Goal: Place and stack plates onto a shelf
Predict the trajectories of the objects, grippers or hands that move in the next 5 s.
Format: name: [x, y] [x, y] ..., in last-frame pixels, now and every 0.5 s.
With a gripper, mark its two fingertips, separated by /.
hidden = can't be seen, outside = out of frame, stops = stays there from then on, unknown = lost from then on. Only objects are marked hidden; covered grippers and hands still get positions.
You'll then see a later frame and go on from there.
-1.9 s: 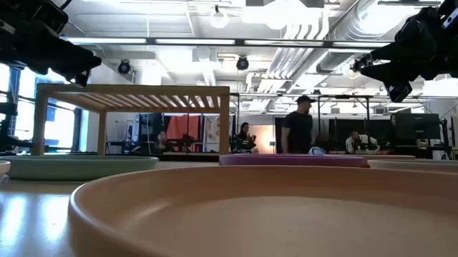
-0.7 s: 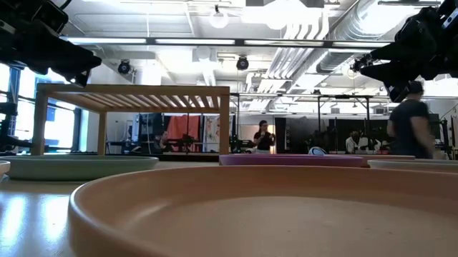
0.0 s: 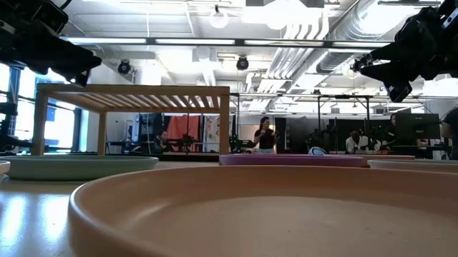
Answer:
robot's left gripper: [99, 62]/[93, 57] [99, 62]/[93, 57] [99, 62]/[93, 55] [103, 44]/[99, 35] [104, 44]/[100, 34] [108, 37]/[105, 27] [113, 12]/[110, 2] outside outside [150, 3]/outside [151, 4]/outside
robot's right gripper: [369, 57]/[361, 71] [369, 57]/[361, 71] [369, 57]/[361, 71] [369, 57]/[361, 71] [363, 55]/[357, 71] [363, 54]/[357, 69] outside/[361, 13] outside outside outside [304, 37]/[302, 40]

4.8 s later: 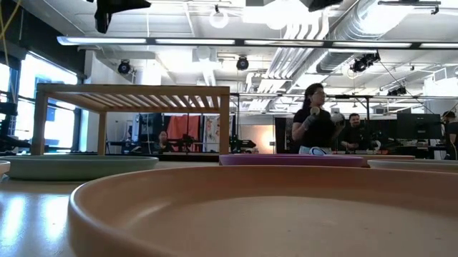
robot's right gripper: [307, 13]/[306, 17] [298, 67]/[295, 70] [292, 108]/[287, 110] [290, 133]/[286, 134] [312, 137]/[308, 139] [331, 133]/[329, 136] [342, 148]/[344, 148] [341, 156]/[344, 155] [335, 155]/[339, 155] [339, 165]/[344, 163] [345, 166]/[345, 166]

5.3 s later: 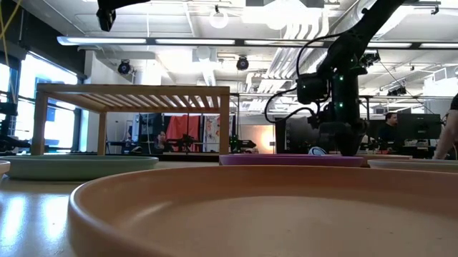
peach plate: [366, 160] [364, 147] [341, 121] [305, 96] [270, 72] [234, 47] [212, 55] [201, 63] [198, 71] [195, 79] [194, 82]
robot's left gripper: outside outside [151, 0]/outside [151, 1]/outside [151, 1]/outside [151, 1]/outside [150, 4]/outside stops
robot's right gripper: [349, 165]/[349, 165] [344, 139]/[344, 139] [321, 103]/[321, 103] [292, 62]/[292, 62] [267, 42]/[267, 42] [237, 43]/[237, 43] [220, 48]/[220, 48] [213, 70]/[213, 70] [212, 76]/[212, 76] [212, 80]/[212, 79] [214, 75]/[211, 74]

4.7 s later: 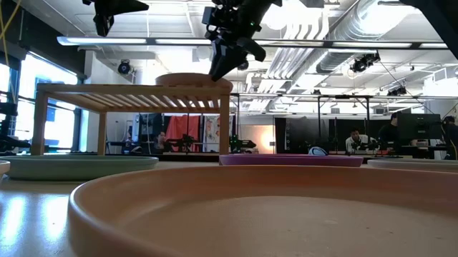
robot's left gripper: [149, 7]/outside [149, 7]/outside [151, 14]/[152, 6] [162, 45]/[165, 38] [171, 75]/[175, 69] [192, 88]/[197, 81] [200, 114]/[206, 106] [211, 134]/[217, 126] [219, 134]/[226, 128] [214, 137]/[221, 132] [215, 137]/[222, 132]
robot's right gripper: [212, 80]/[210, 78] [214, 62]/[211, 61] [232, 33]/[231, 33] [249, 17]/[250, 20] outside/[266, 5] outside stops

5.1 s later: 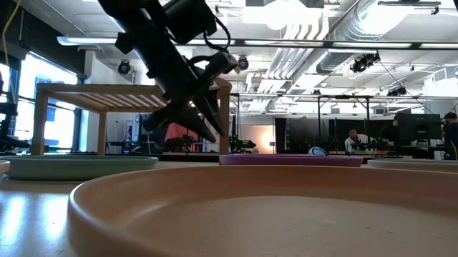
purple plate: [291, 161] [291, 161] [290, 161] [290, 156] [283, 125] [247, 70] [189, 34] [182, 40] [183, 44] [181, 43] [176, 49]
robot's left gripper: [214, 142]/[221, 137] [219, 158]/[226, 154] [222, 165]/[229, 160] [225, 164]/[226, 164] [232, 141]/[232, 141] [201, 97]/[201, 97] [163, 67]/[163, 67] [150, 58]/[150, 58] [153, 52]/[153, 52] [154, 42]/[154, 42] [147, 50]/[147, 50]
robot's right gripper: outside outside outside outside outside outside outside outside outside/[222, 0] [221, 6]/[227, 11] [220, 18]/[225, 22]

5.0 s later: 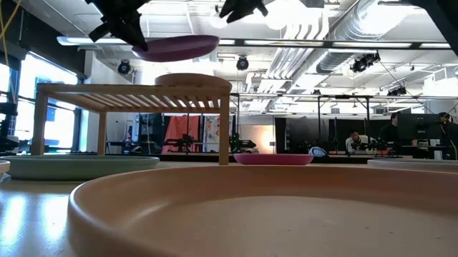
purple plate: [176, 49] [178, 52] [183, 47] [186, 46] [188, 46] [191, 45] [195, 43] [199, 48] [201, 62] [193, 70] [193, 74]
robot's left gripper: [147, 50]/[147, 50] [150, 54]/[150, 54] [153, 51]/[153, 51] [156, 48]/[157, 48] [156, 48]/[157, 48] [158, 47]/[160, 45] [159, 36]/[163, 31] [158, 35]/[162, 31] [158, 35]/[162, 30] [158, 28]/[161, 23] [156, 25]/[159, 20]
robot's right gripper: [220, 18]/[225, 22] [215, 25]/[220, 30] [216, 32]/[222, 37] [217, 37]/[220, 39] [219, 40]/[219, 40] [221, 41]/[221, 41] [228, 48]/[228, 48] [224, 46]/[224, 46] [225, 69]/[225, 69] [218, 77]/[218, 77] [220, 79]/[220, 79]

